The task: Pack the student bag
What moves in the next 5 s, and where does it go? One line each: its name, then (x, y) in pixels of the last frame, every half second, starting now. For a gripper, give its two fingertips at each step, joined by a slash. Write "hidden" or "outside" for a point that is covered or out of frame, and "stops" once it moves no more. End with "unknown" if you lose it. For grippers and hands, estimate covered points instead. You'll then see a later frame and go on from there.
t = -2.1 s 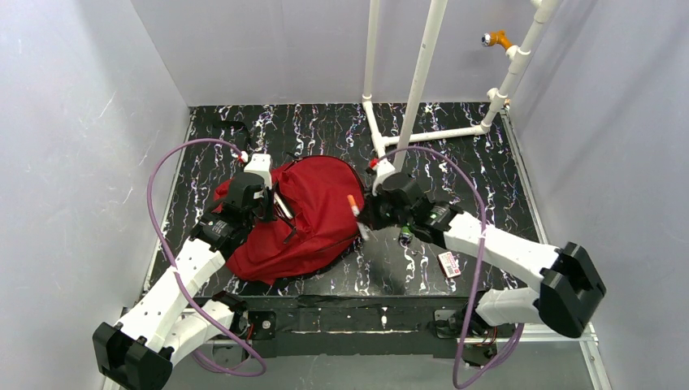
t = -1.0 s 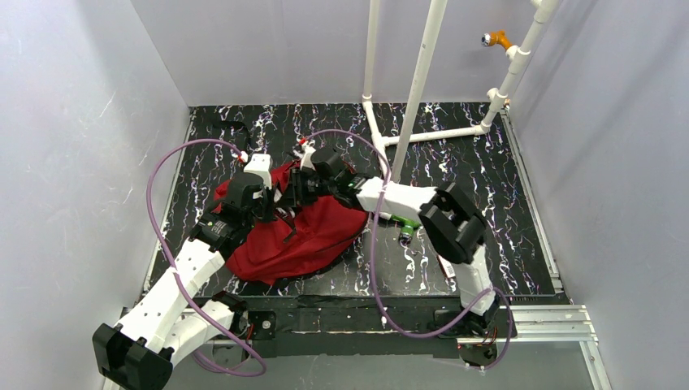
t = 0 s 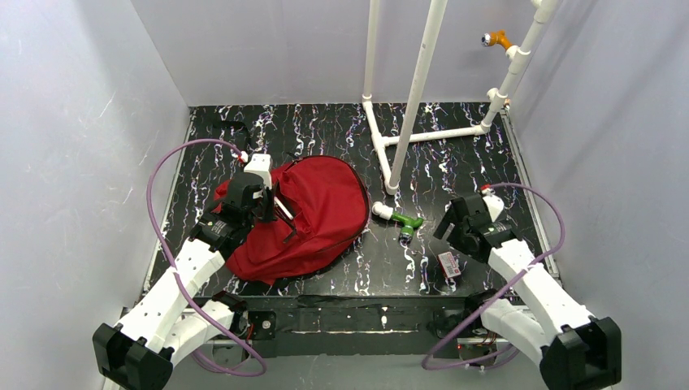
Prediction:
small red and white box: (449, 264) (447, 264) (435, 269) (429, 268) (349, 216) hidden hidden hidden hidden hidden hidden
left gripper: (272, 214)/(268, 220) (272, 214)/(268, 220) (272, 214)/(268, 220) (272, 214)/(268, 220) (272, 214)/(268, 220) (270, 214)/(266, 219) (273, 214)/(269, 219) (279, 216)/(274, 221) (286, 227)/(277, 231) (292, 235)/(279, 239) (294, 231)/(282, 235)
right gripper: (437, 237)/(453, 250) (430, 249)/(458, 269) (416, 258)/(449, 267) (419, 263)/(440, 268) (345, 218)/(349, 211) (287, 205)/(286, 194) (291, 231)/(282, 213) (310, 259)/(293, 233) (309, 252)/(295, 232) (309, 246)/(297, 231) (310, 246)/(299, 231)

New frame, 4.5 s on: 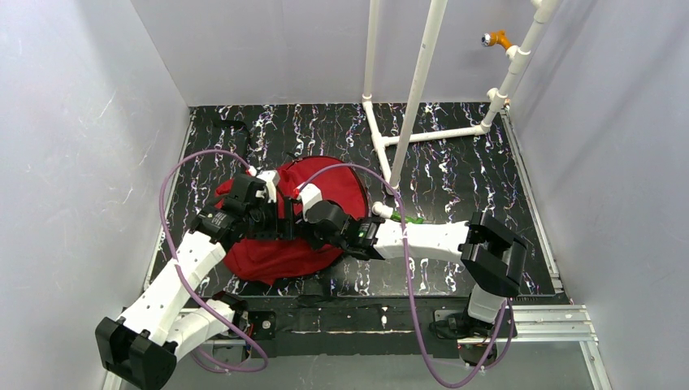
left gripper: (292, 236)/(279, 239) (294, 231)/(282, 235) (296, 226)/(285, 232) (298, 225)/(289, 231) (299, 224)/(292, 231) (296, 221)/(289, 227) (291, 216)/(284, 222) (287, 216)/(281, 221) (285, 219)/(279, 224) (283, 217)/(277, 221) (282, 211)/(276, 216)
right gripper: (309, 246)/(297, 231) (310, 246)/(299, 231) (311, 247)/(300, 231) (310, 248)/(300, 234) (308, 250)/(300, 236) (306, 247)/(300, 236) (304, 243)/(299, 234) (301, 244)/(297, 237) (299, 248)/(295, 242) (300, 249)/(296, 244) (300, 252)/(297, 248)

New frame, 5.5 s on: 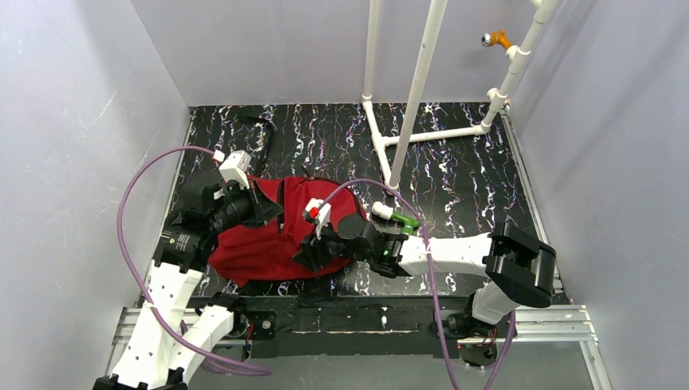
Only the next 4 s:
left gripper: (283, 209)/(276, 217) (289, 207)/(284, 212) (291, 210)/(285, 214) (292, 210)/(287, 215) (290, 212)/(283, 219) (282, 223)/(266, 238) (296, 230)/(283, 239) (295, 234)/(289, 240) (291, 229)/(285, 236)
right gripper: (298, 263)/(293, 257) (297, 238)/(293, 233) (289, 232)/(285, 227) (286, 228)/(283, 223) (285, 224)/(282, 219) (286, 221)/(284, 215) (287, 221)/(285, 216) (285, 222)/(282, 217) (279, 212)/(277, 207)

